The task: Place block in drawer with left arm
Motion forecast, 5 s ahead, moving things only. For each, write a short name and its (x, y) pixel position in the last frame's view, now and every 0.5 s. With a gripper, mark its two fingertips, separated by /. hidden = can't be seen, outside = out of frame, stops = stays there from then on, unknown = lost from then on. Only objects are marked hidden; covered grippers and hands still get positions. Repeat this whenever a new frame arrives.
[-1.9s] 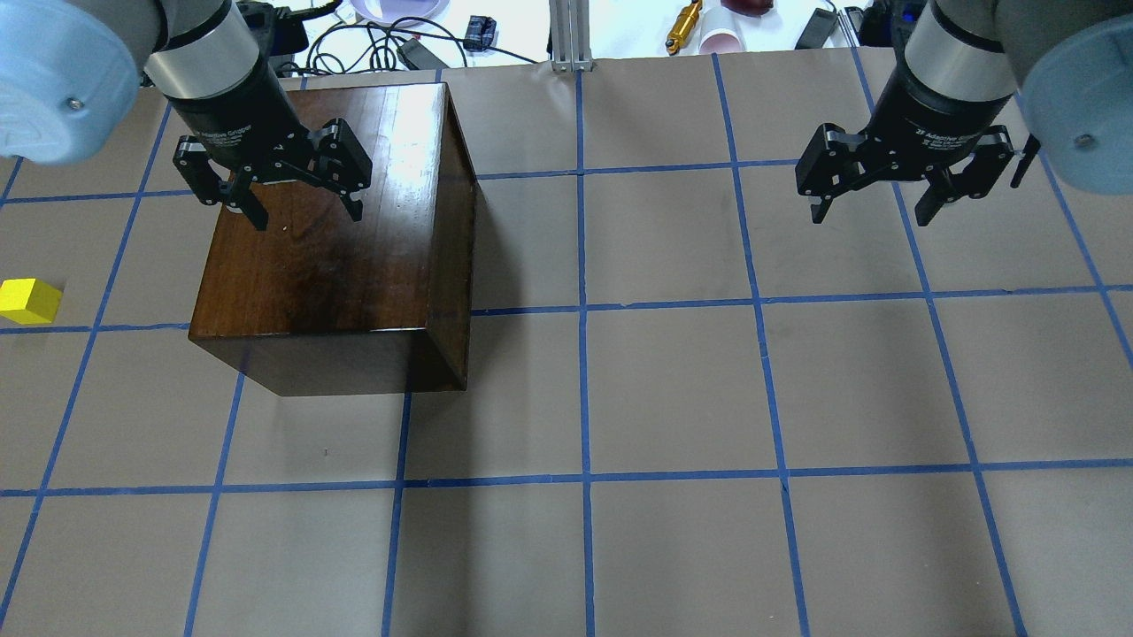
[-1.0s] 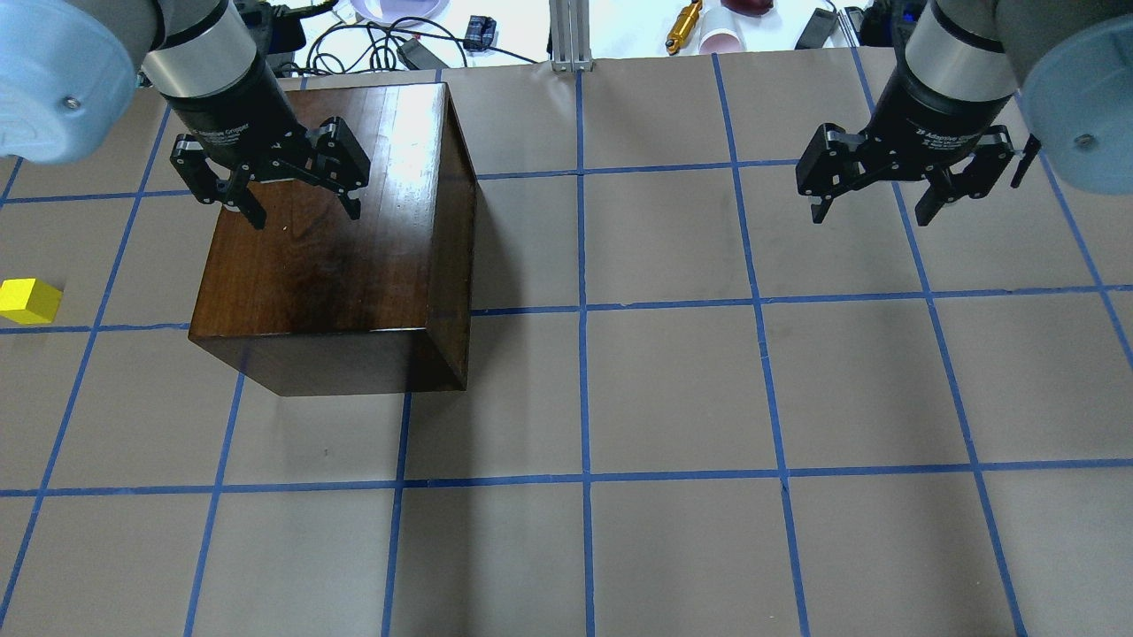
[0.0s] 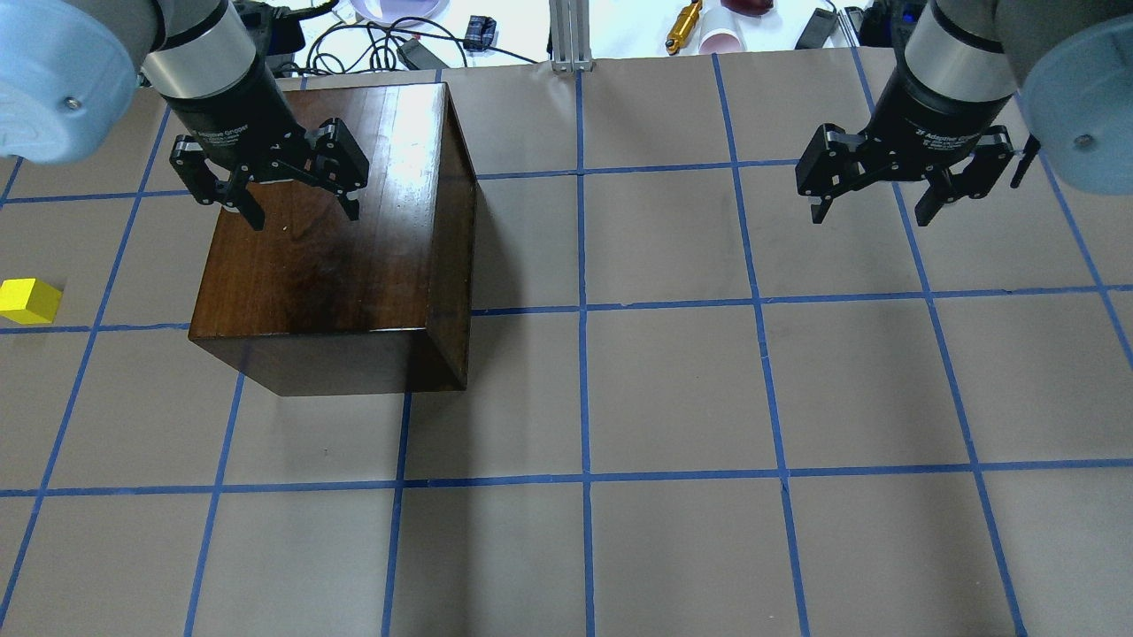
robot's left gripper: (265, 225)/(353, 216) (263, 223)/(352, 214) (236, 214)/(323, 200) (191, 195)/(279, 181) (118, 182)/(201, 170) (88, 192)/(157, 182) (100, 206)/(153, 195) (129, 225)/(178, 211) (157, 235)/(204, 214) (181, 242)/(223, 222) (194, 239)/(237, 222)

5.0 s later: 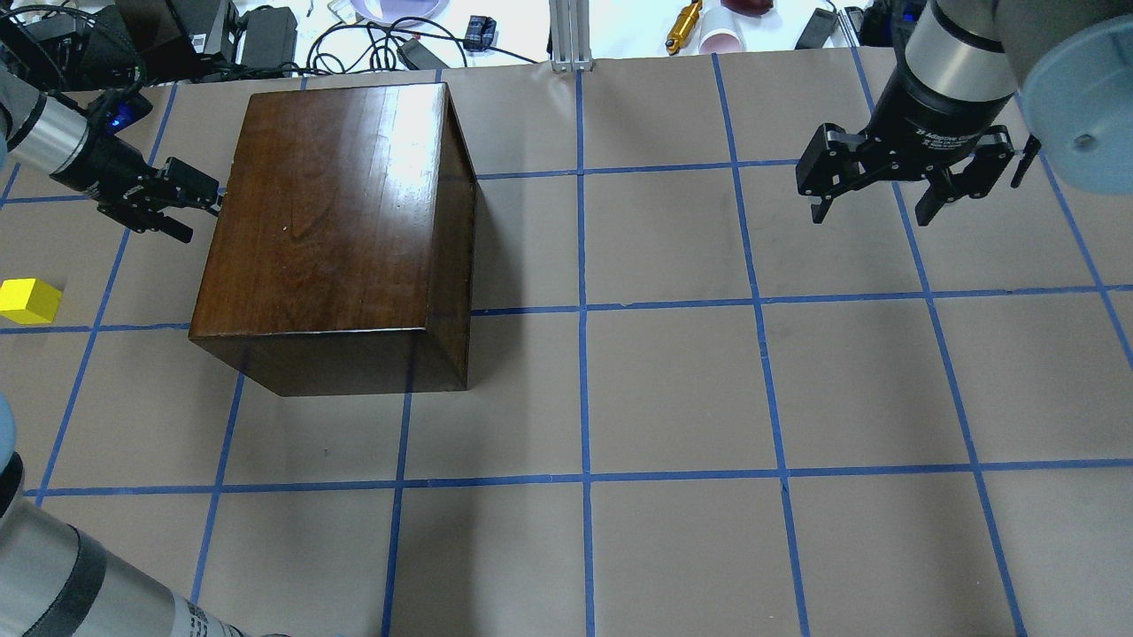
wooden drawer with metal handle: hidden hidden hidden hidden (322, 232) (317, 232) (312, 232) (308, 232) (298, 233) (293, 234) (283, 234)
robot's left gripper: (195, 239)/(237, 222) (200, 239)/(242, 223) (200, 238)/(242, 225) (200, 241)/(242, 228) (195, 241)/(238, 230) (184, 237)/(229, 227) (182, 236)/(226, 227) (175, 237)/(219, 229) (165, 234)/(210, 227) (162, 233)/(207, 226) (152, 225)/(197, 220)

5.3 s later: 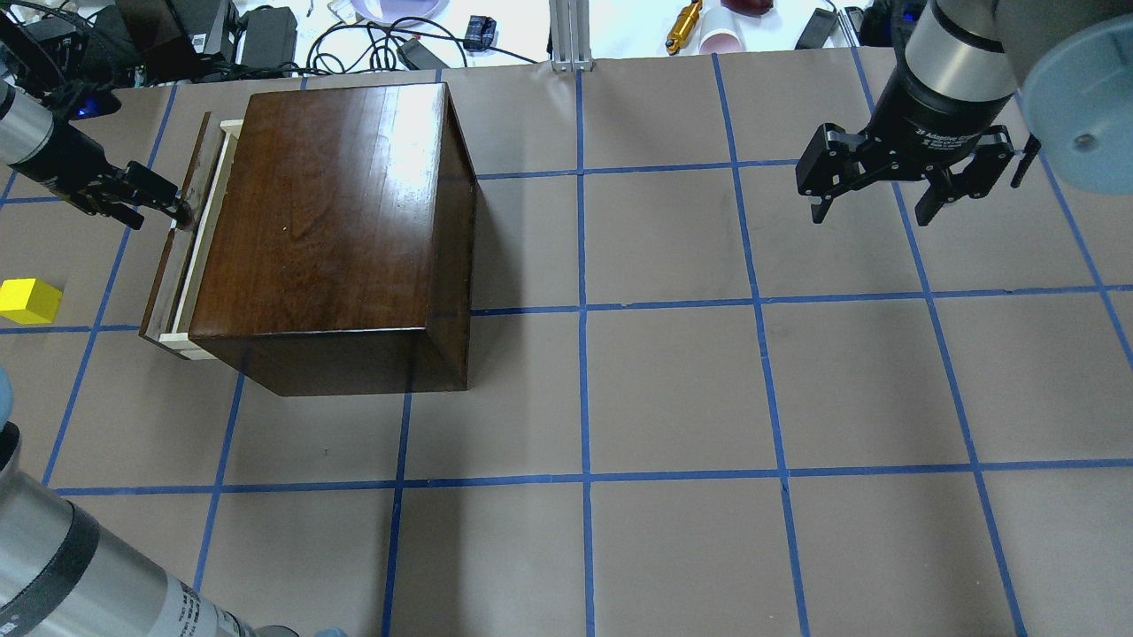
wooden drawer with metal handle: (276, 234) (267, 234) (259, 235) (251, 235) (243, 236) (236, 237) (229, 237) (226, 237) (221, 237) stops
robot's left gripper: (144, 226)/(189, 222) (135, 223)/(180, 220) (129, 219)/(175, 217) (122, 216)/(168, 215) (112, 217)/(158, 217) (107, 218)/(152, 219) (100, 212)/(146, 214) (97, 208)/(143, 211) (93, 210)/(138, 213) (88, 208)/(133, 211) (79, 203)/(125, 207)

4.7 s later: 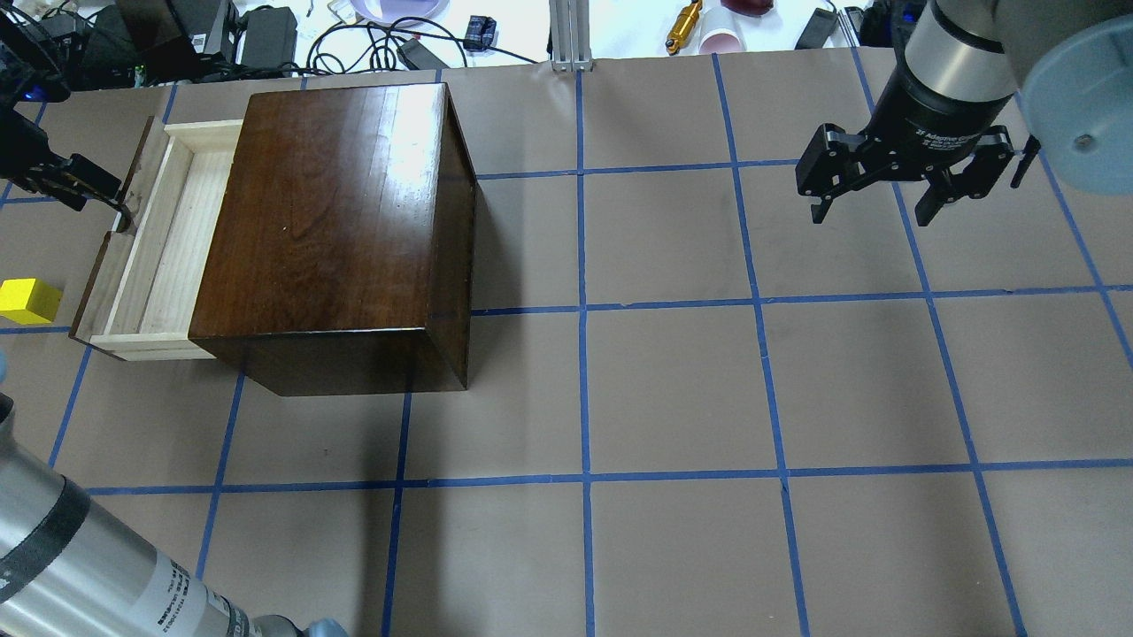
yellow block: (28, 301) (28, 301) (28, 301) (28, 301) (28, 301) (28, 301) (29, 301) (33, 302) (19, 291) (8, 265) (21, 220)
robot's left gripper: (85, 206)/(130, 211) (68, 200)/(116, 204) (5, 207)/(57, 209) outside/(30, 244) outside/(28, 270) outside/(45, 288) (8, 302)/(59, 298) (23, 304)/(56, 301) (9, 293)/(40, 291) outside/(7, 267) outside

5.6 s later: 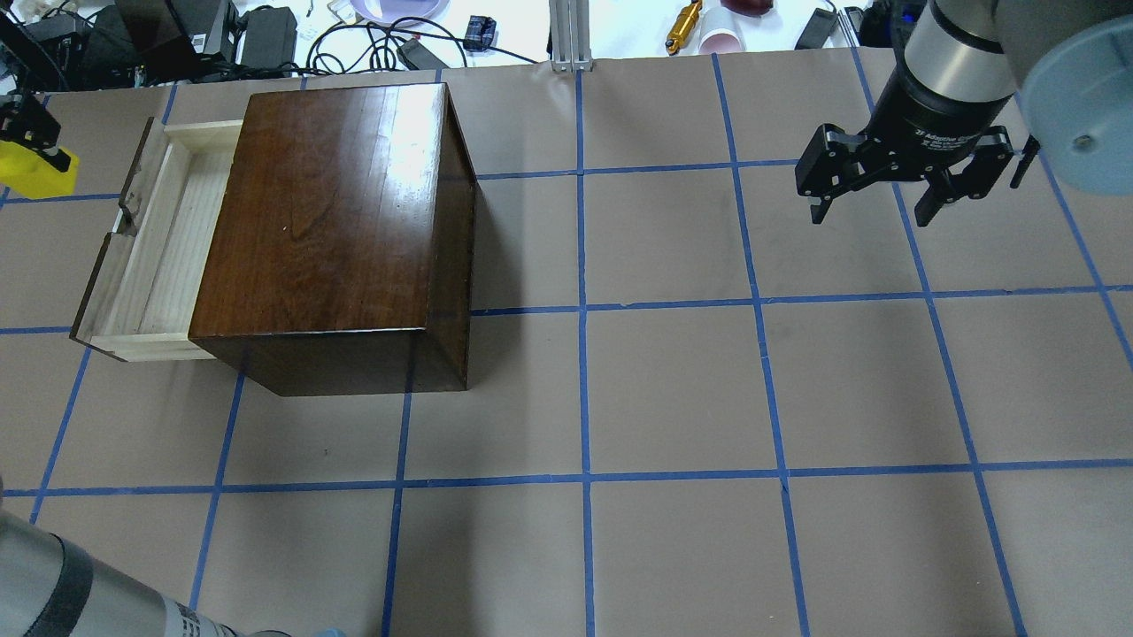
yellow block: (35, 170) (131, 169) (172, 204) (183, 219) (189, 227) stops
robot's left gripper: (34, 169)/(74, 163) (129, 178)/(166, 168) (167, 212)/(201, 203) (180, 226)/(213, 217) (183, 232)/(217, 222) (143, 210)/(205, 191) (104, 158)/(177, 141) (191, 149)/(271, 144) (258, 192)/(340, 192) (257, 224)/(341, 224) (252, 248)/(339, 245)

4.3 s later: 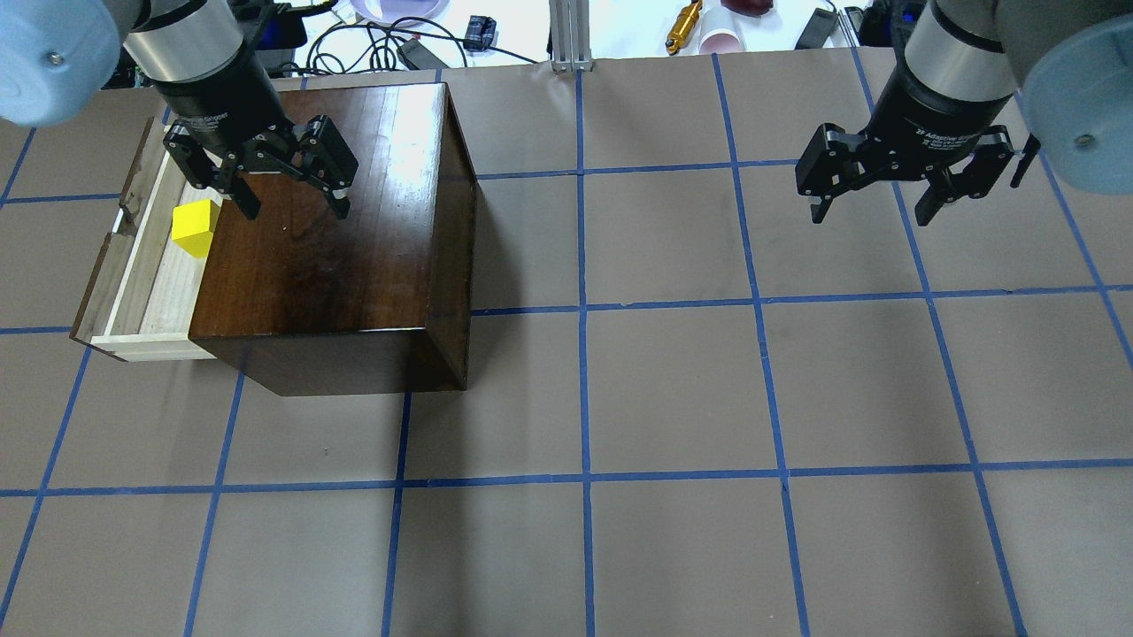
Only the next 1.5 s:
robot's left gripper: (259, 216)/(343, 216) (255, 245)/(341, 242) stops

